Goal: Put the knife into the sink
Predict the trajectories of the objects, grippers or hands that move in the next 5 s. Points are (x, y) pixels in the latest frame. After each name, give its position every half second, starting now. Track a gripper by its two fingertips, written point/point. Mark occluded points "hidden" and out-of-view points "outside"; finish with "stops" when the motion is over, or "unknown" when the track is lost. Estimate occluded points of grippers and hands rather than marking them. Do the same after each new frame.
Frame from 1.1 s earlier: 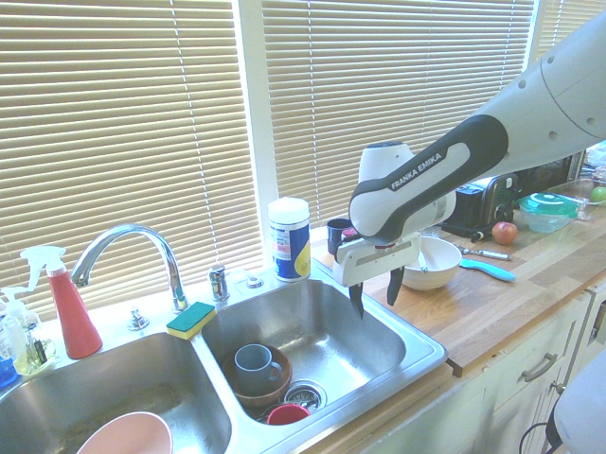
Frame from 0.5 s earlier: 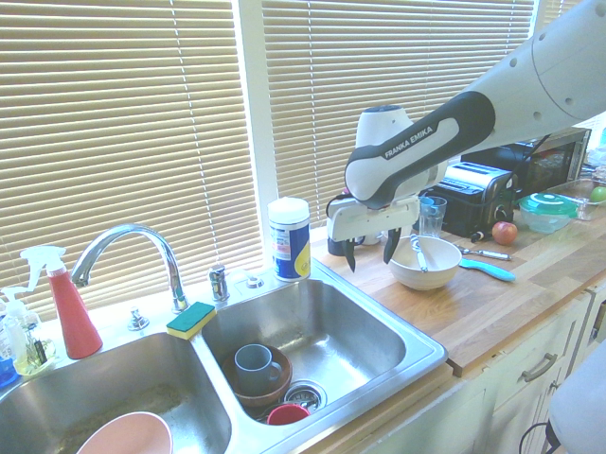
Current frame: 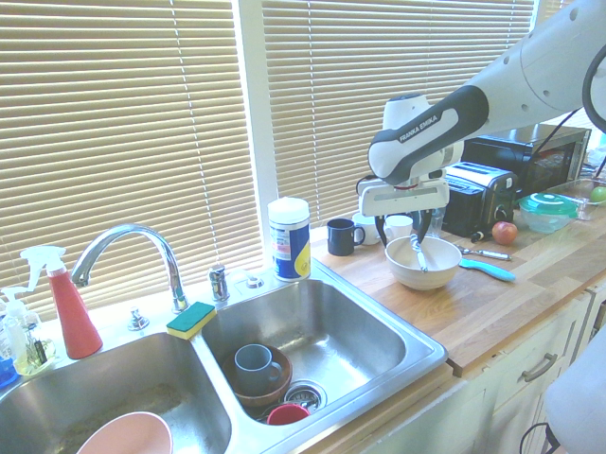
knife with patterned handle: (419, 253) (419, 253) (419, 253) (419, 253) (418, 254) (385, 261) (341, 271) (328, 324) (319, 383) (316, 389) (315, 391)
robot gripper: (386, 248)/(419, 245) (407, 258)/(441, 256) (407, 262)/(440, 259) (413, 265)/(433, 263) (417, 266)/(428, 265) (386, 272)/(394, 271) (342, 282)/(350, 279) (327, 332)/(336, 330) (317, 390)/(326, 387) (312, 394)/(320, 391) (305, 386)/(321, 381)

